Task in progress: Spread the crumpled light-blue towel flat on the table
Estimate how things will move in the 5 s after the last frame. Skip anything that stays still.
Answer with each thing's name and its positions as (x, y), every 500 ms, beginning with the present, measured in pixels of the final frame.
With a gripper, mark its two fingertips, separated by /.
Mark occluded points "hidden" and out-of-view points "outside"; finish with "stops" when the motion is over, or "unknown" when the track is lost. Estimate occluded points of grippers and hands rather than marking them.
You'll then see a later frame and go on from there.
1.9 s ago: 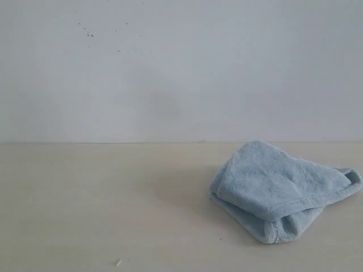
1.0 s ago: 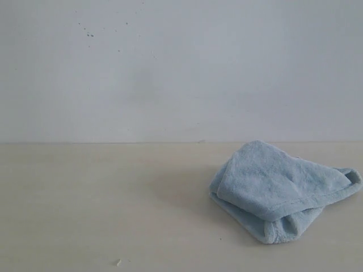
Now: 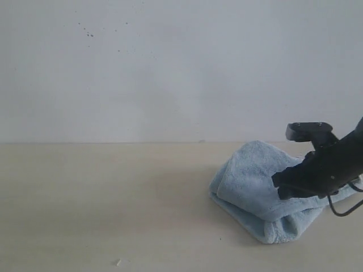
light-blue towel: (278, 190) (276, 189) (276, 182) (279, 193) (275, 201) (273, 198) (271, 194) (270, 194) (269, 192) (260, 187) (233, 186)
left gripper: outside outside outside outside outside outside outside outside outside (112, 208)/(96, 192) (199, 215)/(183, 198)
right gripper: (273, 180)/(280, 194) (269, 178)/(279, 192) (271, 155)/(281, 169) (286, 123)/(287, 142) (288, 121)/(283, 141) (288, 116)/(280, 136) (288, 109)/(278, 129) (287, 108)/(278, 129) (286, 105)/(275, 126) (274, 98)/(264, 116) (238, 99)/(240, 106)

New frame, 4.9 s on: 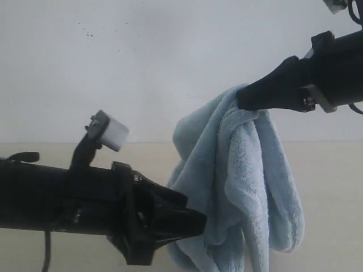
light-blue towel: (235, 184) (223, 195) (217, 192) (195, 189) (186, 192) (188, 194) (190, 198) (188, 208) (180, 212) stops
left gripper: (205, 223)/(186, 203) (176, 184)/(169, 177) (179, 165)/(177, 162) (189, 166)/(181, 154) (190, 171)/(176, 153) (185, 171)/(168, 153) (184, 170)/(174, 161) (182, 167)/(179, 163) (173, 162)/(171, 158) (170, 161)/(168, 158) (169, 160)/(167, 157)
right gripper: (238, 96)/(239, 103) (238, 112)/(241, 120) (229, 103)/(231, 111) (205, 95)/(207, 104) (189, 98)/(192, 107) (180, 103)/(183, 112) (184, 105)/(187, 114) (217, 160)/(223, 170) (247, 271)/(255, 271) (244, 271)/(255, 271) (227, 271)/(243, 271)

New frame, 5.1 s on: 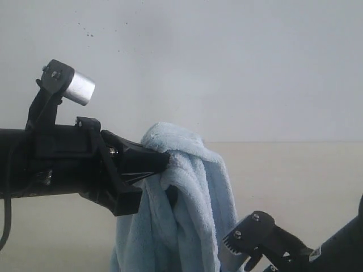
light-blue towel: (178, 212) (178, 212) (178, 212) (178, 212) (178, 211) (178, 210) (210, 207) (236, 219) (265, 206) (270, 205) (269, 206)
left gripper: (169, 160)/(167, 157) (169, 160)/(167, 157) (169, 160)/(167, 157) (169, 160)/(167, 157) (169, 160)/(168, 157) (170, 161)/(168, 158) (164, 169)/(163, 165) (180, 184)/(149, 161) (163, 257)/(144, 236) (168, 271)/(156, 268) (180, 271)/(172, 270)
right gripper: (224, 271)/(241, 271) outside outside outside outside (210, 271)/(216, 271) (315, 212)/(319, 224) (331, 152)/(335, 163) (352, 94)/(357, 107) (341, 99)/(347, 111) (336, 97)/(341, 108)

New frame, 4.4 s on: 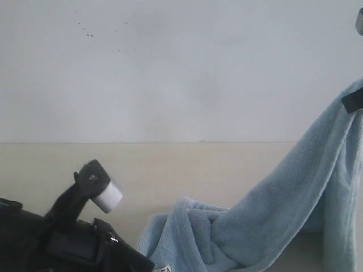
light-blue towel: (271, 205) (269, 206) (268, 206) (267, 206) (266, 205) (255, 221) (257, 230) (262, 237) stops
left gripper: (166, 271)/(153, 268) (178, 271)/(169, 269) (190, 271)/(185, 271) (198, 271)/(196, 271) (201, 237)/(199, 233) (140, 206)/(136, 200) (111, 210)/(101, 199) (94, 223)/(77, 204) outside outside outside
right gripper: (343, 100)/(348, 111) (337, 97)/(342, 108) (331, 94)/(336, 106) (326, 92)/(331, 104) (326, 92)/(331, 104) (349, 99)/(356, 111) outside outside outside outside outside

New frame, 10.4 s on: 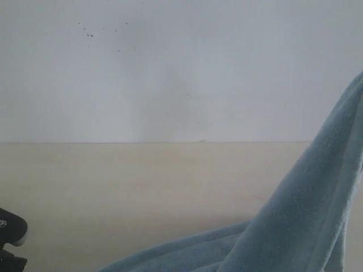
light-blue towel: (262, 234) (258, 235) (254, 236) (201, 246) (157, 246) (148, 245) (146, 246) (141, 248) (116, 252) (111, 252) (111, 252)
left gripper: outside outside outside (31, 253)/(6, 213) (12, 239)/(4, 226) (5, 235)/(2, 232) (10, 239)/(6, 236) (15, 244)/(12, 242) (20, 249)/(16, 246) stops
right gripper: outside outside outside outside outside outside outside (265, 249)/(285, 256) (195, 271)/(214, 271) (231, 271)/(245, 271) (239, 271)/(253, 271)

